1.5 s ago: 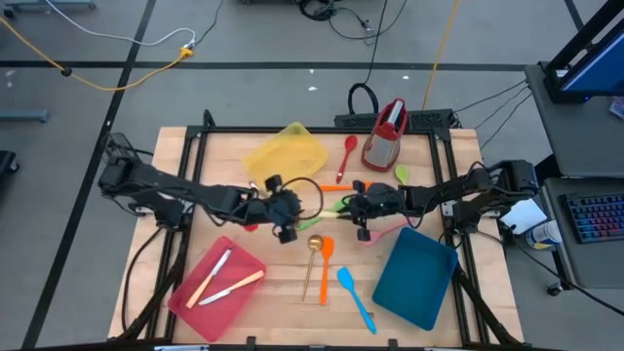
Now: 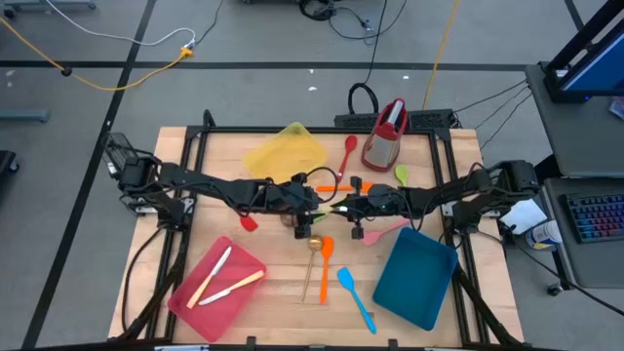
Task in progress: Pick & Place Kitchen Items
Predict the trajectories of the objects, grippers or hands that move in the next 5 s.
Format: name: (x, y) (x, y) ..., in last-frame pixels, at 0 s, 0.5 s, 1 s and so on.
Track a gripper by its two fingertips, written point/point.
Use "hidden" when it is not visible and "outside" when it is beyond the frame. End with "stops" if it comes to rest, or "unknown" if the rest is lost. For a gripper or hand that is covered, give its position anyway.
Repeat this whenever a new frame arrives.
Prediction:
cream-handled table knife: (343, 210) (340, 209) (337, 208) (335, 208) (334, 208) (329, 210) (307, 224) (285, 238) (264, 255) (241, 279) (216, 272)
robot's left gripper: (324, 200)/(325, 213) (321, 200)/(321, 211) (320, 202)/(321, 209) (320, 203)/(321, 208) (321, 203)/(321, 208) (316, 207)/(317, 213) (303, 218)/(305, 223) (271, 239)/(273, 244) (250, 257)/(253, 262) (223, 279)/(224, 284) (199, 274)/(201, 278)

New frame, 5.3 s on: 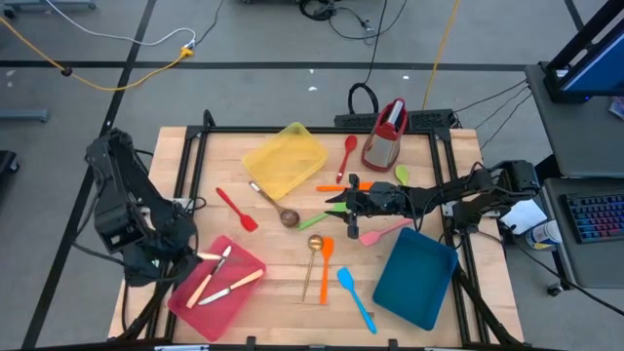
cream-handled table knife: (205, 256) (214, 261) (224, 265) (233, 269) stops
cream-handled table knife: (209, 278) (213, 271) (218, 264) (221, 258) stops
cream-handled table knife: (232, 288) (235, 282) (238, 277) (241, 273) stops
pink tray: (217, 289) (222, 282) (226, 275) (229, 270) stops
robot's left gripper: (200, 258)/(203, 262) (203, 260)/(207, 264) (208, 275)/(213, 278) (215, 283)/(220, 287) (218, 287)/(222, 291) (220, 287)/(224, 291) (216, 291)/(221, 295) (215, 288)/(219, 291) (215, 287)/(219, 291) (217, 289)/(221, 293) (219, 282)/(227, 289)

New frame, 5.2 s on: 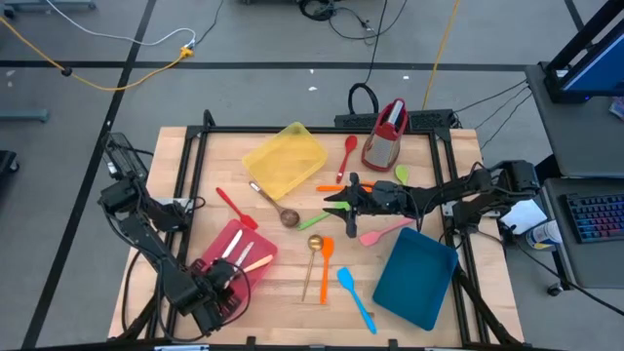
robot's left gripper: (221, 279)/(229, 288) (233, 268)/(238, 274) (255, 233)/(259, 238) (268, 215)/(271, 220) (287, 213)/(290, 225) (290, 214)/(290, 226) (314, 228)/(316, 239) (317, 251)/(320, 262) (314, 252)/(320, 262) (311, 254)/(318, 264) (304, 250)/(309, 256)
robot's right gripper: (323, 207)/(324, 199) (323, 208)/(323, 199) (323, 210)/(323, 201) (324, 216)/(324, 207) (327, 228)/(326, 215) (328, 229)/(327, 217) (332, 235)/(331, 224) stops

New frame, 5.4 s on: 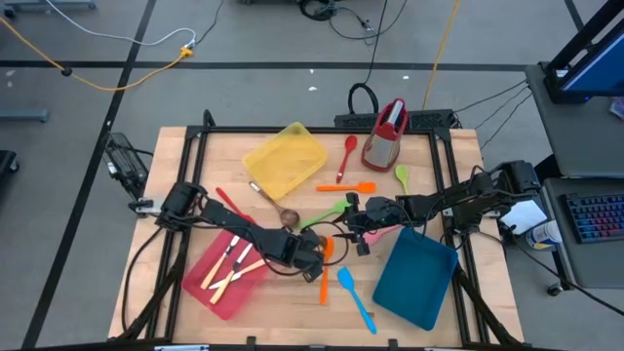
gold spoon: (311, 259) (312, 238) (307, 195) (292, 166) (288, 162) (289, 167) stops
robot's left gripper: (307, 250)/(308, 251) (309, 233)/(310, 234) (309, 193)/(309, 193) (298, 153)/(298, 153) (292, 155)/(293, 155) (293, 163)/(293, 164) (292, 162)/(295, 165) (293, 158)/(296, 162) (303, 201)/(304, 206) (300, 218)/(301, 224) (296, 224)/(296, 230)

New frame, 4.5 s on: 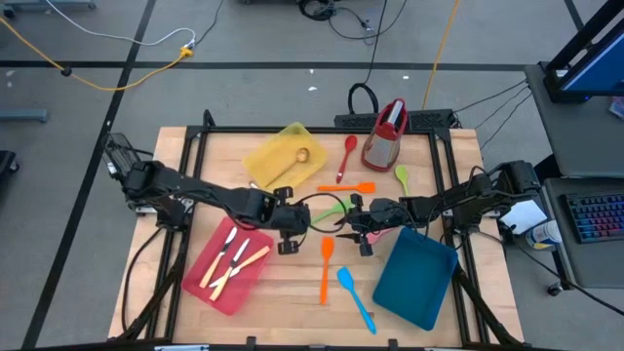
robot's left gripper: (300, 218)/(301, 224) (296, 224)/(296, 230) (298, 225)/(299, 230) (298, 222)/(299, 229) (298, 222)/(299, 232) (295, 223)/(296, 233) (289, 209)/(290, 219) (279, 201)/(281, 210) (287, 212)/(286, 222) (285, 204)/(283, 214) (283, 205)/(281, 214)

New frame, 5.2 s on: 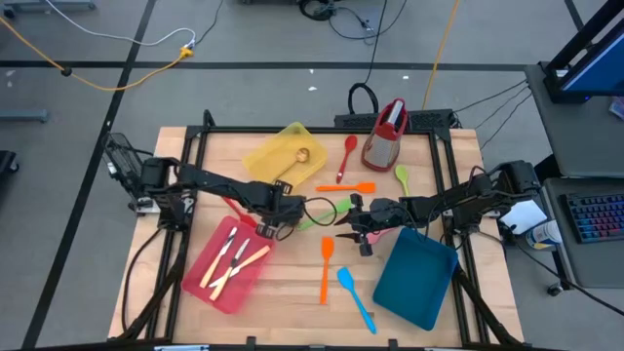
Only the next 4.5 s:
cream-handled table knife: (230, 269) (248, 265) stops
cream-handled table knife: (218, 257) (230, 263) stops
cream-handled table knife: (240, 266) (255, 259) stops
pink tray: (229, 264) (243, 263) stops
large steel spoon: (277, 206) (277, 206) (277, 206) (278, 206) (280, 195) (282, 178) (285, 161) (285, 154) (280, 159) (279, 161)
robot's left gripper: (282, 206)/(279, 215) (281, 204)/(277, 212) (280, 208)/(276, 217) (284, 212)/(283, 214) (296, 213)/(295, 216) (305, 184)/(305, 187) (296, 156)/(297, 159) (293, 148)/(294, 150) (284, 155)/(286, 157) (284, 154)/(286, 159)
robot's right gripper: (335, 235)/(333, 225) (335, 235)/(333, 225) (335, 235)/(333, 225) (335, 235)/(333, 225) (335, 235)/(333, 225) (335, 235)/(333, 225) (335, 235)/(333, 225) (335, 213)/(337, 204) (348, 191)/(353, 184) (347, 191)/(353, 185)

